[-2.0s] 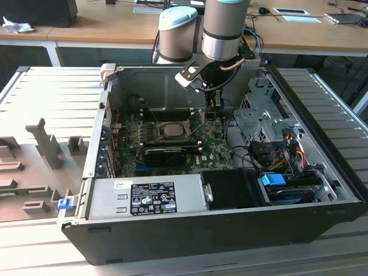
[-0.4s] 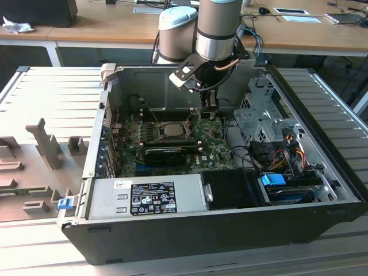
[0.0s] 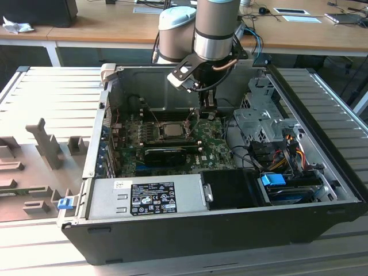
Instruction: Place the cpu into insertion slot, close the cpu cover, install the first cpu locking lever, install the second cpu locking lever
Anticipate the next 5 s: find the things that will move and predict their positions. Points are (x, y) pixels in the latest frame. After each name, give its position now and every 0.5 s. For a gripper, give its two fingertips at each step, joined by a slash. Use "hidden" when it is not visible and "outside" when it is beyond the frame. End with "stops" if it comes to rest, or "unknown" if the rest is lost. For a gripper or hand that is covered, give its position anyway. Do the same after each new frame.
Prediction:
metal CPU cover frame: (192, 121) (191, 121) (188, 120) (182, 122) (176, 127) (174, 129) stops
gripper: (204, 119)/(203, 118) (199, 119)/(199, 119) (197, 119)/(197, 119) (194, 119)/(194, 119) (188, 120)/(188, 120) (185, 123)/(185, 123) (182, 125)/(182, 125) (176, 126)/(176, 126) (174, 129)/(174, 129) (169, 129)/(169, 129) (168, 131)/(168, 131)

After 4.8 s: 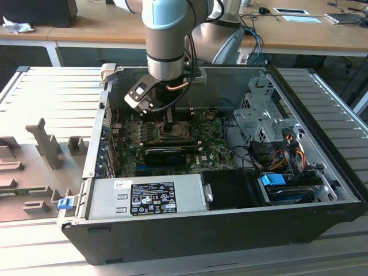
gripper: (168, 131)/(168, 131) (168, 130)/(168, 130) (174, 130)/(174, 130) (175, 130)/(175, 130) (175, 129)/(175, 128) (176, 127)/(175, 127) (176, 126)/(176, 125) (176, 122)/(176, 122) (176, 114)/(176, 114) stops

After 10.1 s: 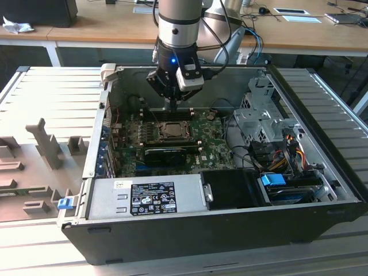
metal CPU locking lever: (152, 113) (152, 113) (152, 113) (152, 113) (152, 113) (152, 113) (152, 113) (152, 113) (152, 113) (157, 114) (170, 117)
gripper: (173, 111)/(173, 111) (173, 111)/(173, 111) (173, 111)/(172, 111) (172, 111)/(172, 111) (164, 112)/(164, 112) (162, 113)/(162, 113) (152, 115)/(151, 115) (146, 115)/(146, 115) (144, 113)/(144, 113) (144, 110)/(144, 110) (150, 109)/(150, 109)

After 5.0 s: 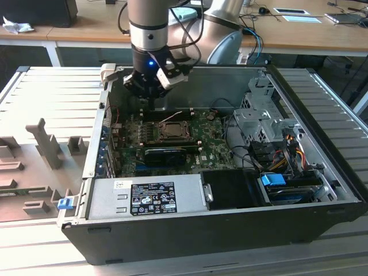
gripper: (150, 109)/(150, 109) (156, 110)/(156, 110) (162, 112)/(162, 112) (166, 112)/(166, 112) (168, 114)/(168, 114) (171, 114)/(170, 114) (173, 114)/(173, 114) (175, 115)/(175, 115) (177, 116)/(177, 116) (178, 118)/(178, 118) (178, 119)/(178, 119)

